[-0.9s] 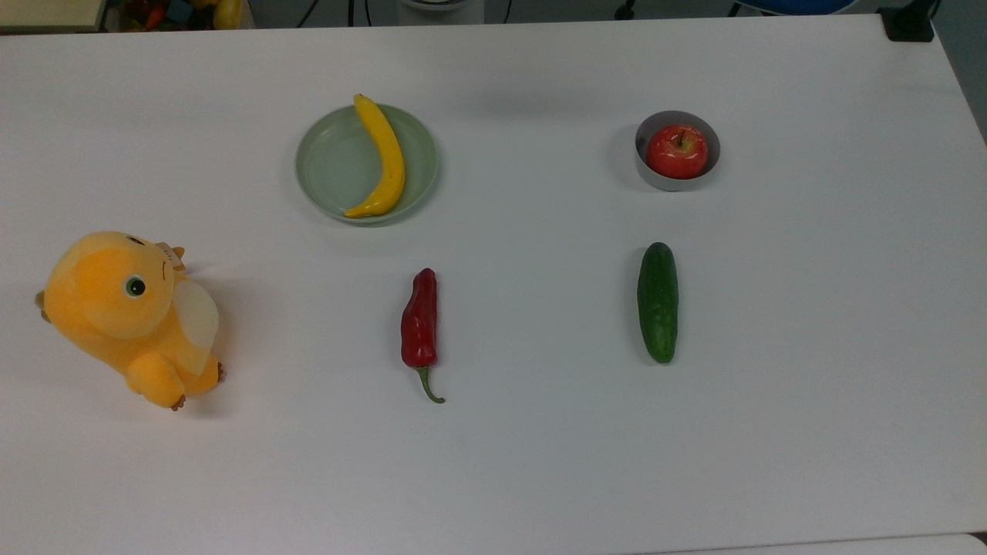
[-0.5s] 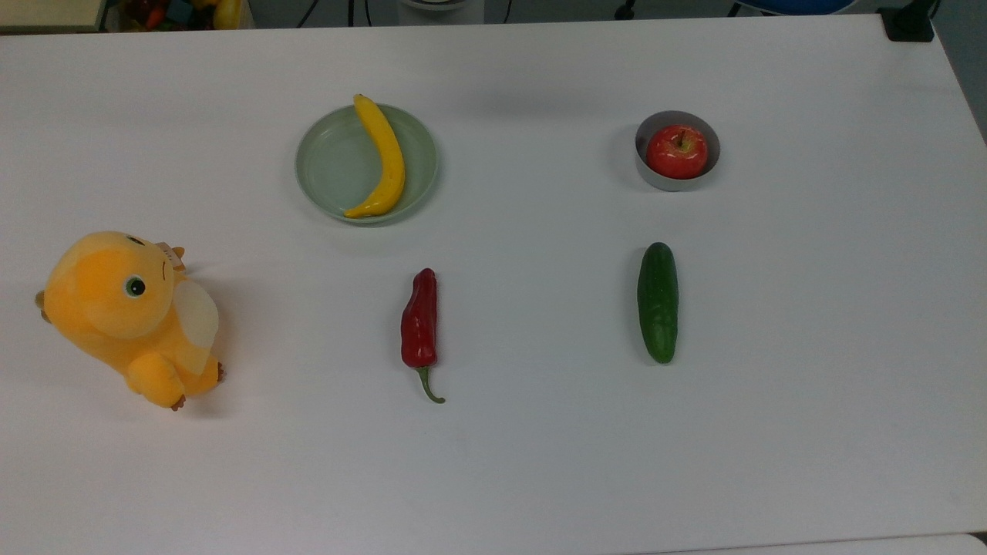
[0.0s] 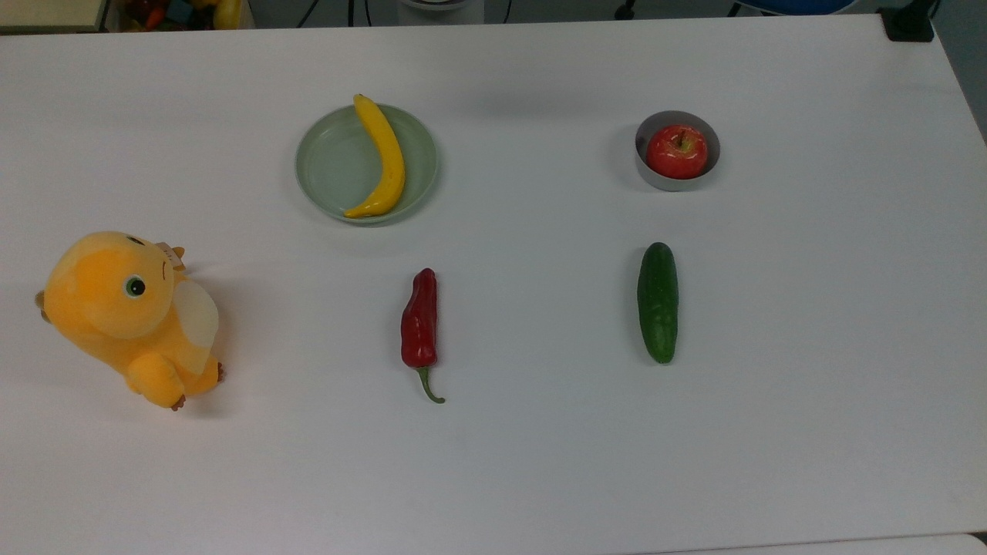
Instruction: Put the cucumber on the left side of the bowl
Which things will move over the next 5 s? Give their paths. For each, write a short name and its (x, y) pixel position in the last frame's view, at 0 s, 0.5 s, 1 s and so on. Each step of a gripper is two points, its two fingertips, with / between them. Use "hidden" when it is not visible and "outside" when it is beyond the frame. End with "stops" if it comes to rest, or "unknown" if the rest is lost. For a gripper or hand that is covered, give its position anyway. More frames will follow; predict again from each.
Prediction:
green cucumber: (657, 302) (657, 302) (657, 302) (657, 302) (657, 302) (657, 302) (657, 302) (657, 302) (662, 299) (692, 225) (730, 128)
gripper: outside outside (399, 45)/(485, 36) (500, 111)/(583, 100) (599, 183)/(679, 180) (634, 264)/(704, 262) (631, 286)/(698, 284) (638, 293)/(681, 292) (640, 296)/(674, 295) (667, 225)/(706, 226) (718, 107)/(756, 105)

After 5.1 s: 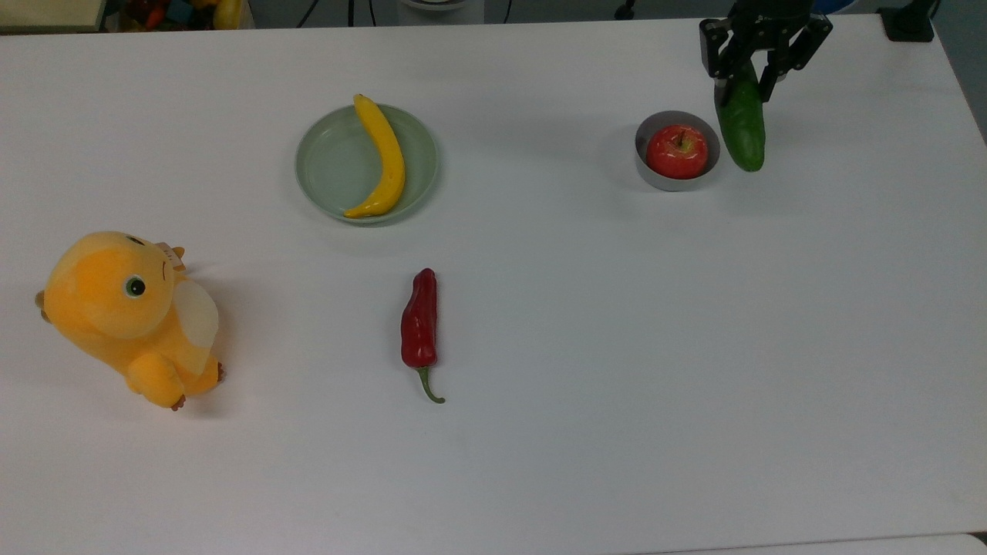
green cucumber: (739, 109) (739, 100) (748, 111) (750, 127) (744, 147) (739, 153) stops
gripper: (725, 100)/(761, 97) (726, 90)/(758, 86) (735, 99)/(766, 95) (741, 114)/(771, 108) (733, 136)/(763, 132) (725, 133)/(776, 128) (717, 112)/(784, 112) (665, 28)/(747, 38) outside outside (411, 1)/outside

